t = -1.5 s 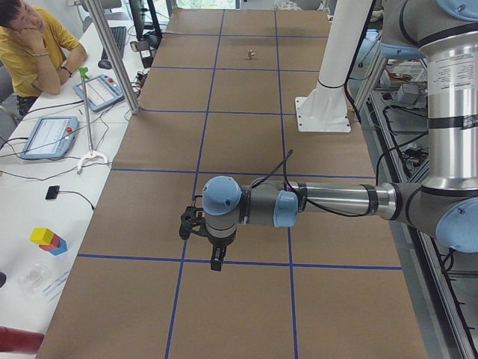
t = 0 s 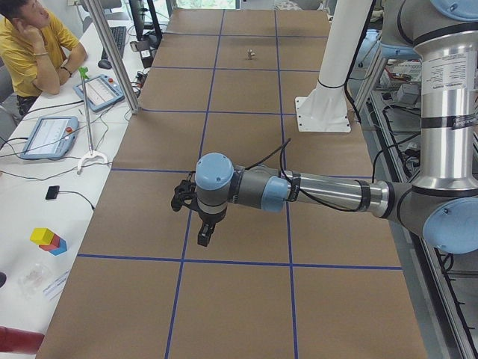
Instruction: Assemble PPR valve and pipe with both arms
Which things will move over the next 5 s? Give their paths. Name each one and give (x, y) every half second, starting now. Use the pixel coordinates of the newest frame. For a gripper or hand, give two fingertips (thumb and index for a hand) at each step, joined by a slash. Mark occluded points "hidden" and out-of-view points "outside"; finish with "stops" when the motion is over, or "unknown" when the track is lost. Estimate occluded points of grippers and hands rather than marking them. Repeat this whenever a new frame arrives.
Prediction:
robot's left gripper: (206, 242)/(216, 217) (205, 226)/(217, 203) (211, 208)/(224, 189) (221, 196)/(232, 178) (235, 187)/(241, 170) (232, 189)/(238, 173) (231, 194)/(238, 179) (231, 194)/(238, 180) (231, 191)/(236, 180) (229, 190)/(236, 178) (228, 188)/(235, 175)

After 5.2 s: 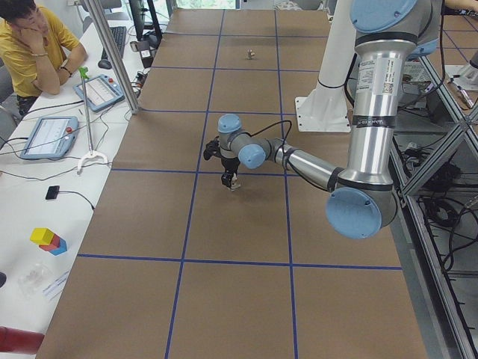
white PPR valve: (234, 183) (236, 165) (237, 147) (237, 128) (235, 111) (234, 109) (233, 107) (233, 106) (233, 106) hidden hidden
robot's left gripper: (229, 187)/(235, 175) (233, 179)/(237, 171) (233, 152)/(236, 145) (237, 123)/(239, 116) (234, 110)/(234, 104) (232, 108)/(233, 102) (232, 108)/(233, 102) (232, 104)/(233, 94) (236, 103)/(237, 90) (232, 126)/(239, 112) (226, 149)/(236, 135)
robot's right gripper: (245, 1)/outside (245, 1)/outside (245, 1)/outside (245, 1)/outside (245, 1)/outside (245, 2)/outside (245, 2)/outside (245, 2)/outside (243, 5)/outside (239, 12)/(241, 7) (240, 26)/(242, 21)

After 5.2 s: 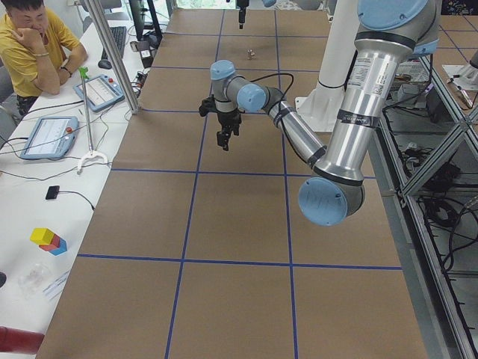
small metal pipe fitting: (251, 54) (251, 54) (251, 54) (251, 54) (251, 53) (250, 53) (245, 57) (239, 63) (235, 71) (232, 81) (230, 91)
hand on the left: (20, 36)/(15, 30) (24, 31)/(23, 25) (28, 27)/(31, 20) (32, 24)/(37, 16) (33, 26)/(37, 18) (34, 28)/(37, 20) (31, 31)/(29, 24) (25, 34)/(20, 29) (23, 36)/(16, 30) stops
robot's left gripper: (226, 153)/(236, 139) (226, 153)/(236, 140) (226, 153)/(236, 139) (226, 153)/(236, 139) (226, 153)/(236, 140) (226, 153)/(236, 140) (219, 159)/(230, 145) (203, 184)/(218, 168) (189, 218)/(202, 197) stops
robot's right gripper: (242, 34)/(243, 29) (247, 47)/(247, 40) (249, 53)/(248, 45) (250, 55)/(249, 48) (250, 55)/(250, 50) (250, 53)/(249, 50) (241, 54)/(242, 52) (233, 61)/(234, 59) (233, 66)/(236, 64) (230, 81)/(232, 79) (227, 90)/(229, 87)

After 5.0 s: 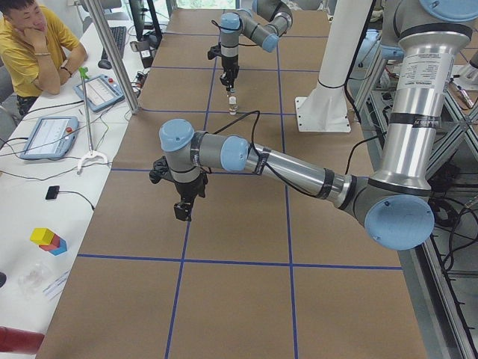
robot's left gripper: (188, 220)/(202, 198) (190, 219)/(202, 197) (190, 219)/(203, 197) (190, 219)/(203, 197) (190, 220)/(202, 198) (190, 220)/(202, 198) (190, 220)/(202, 198) (192, 226)/(202, 203) (197, 240)/(205, 215) (201, 252)/(210, 226) (205, 256)/(215, 230)
robot's right gripper: (226, 90)/(229, 87) (230, 93)/(232, 91) (230, 93)/(233, 91) (230, 93)/(233, 91) (230, 93)/(233, 90) (230, 94)/(233, 90) (228, 94)/(234, 88) (221, 83)/(229, 75) (214, 57)/(220, 49) (213, 35)/(214, 26) (221, 16)/(219, 8)

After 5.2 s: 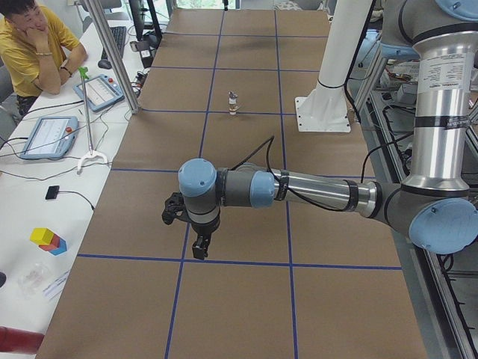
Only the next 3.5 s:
robot's right gripper: (228, 9)/(226, 2) (241, 2)/outside stops

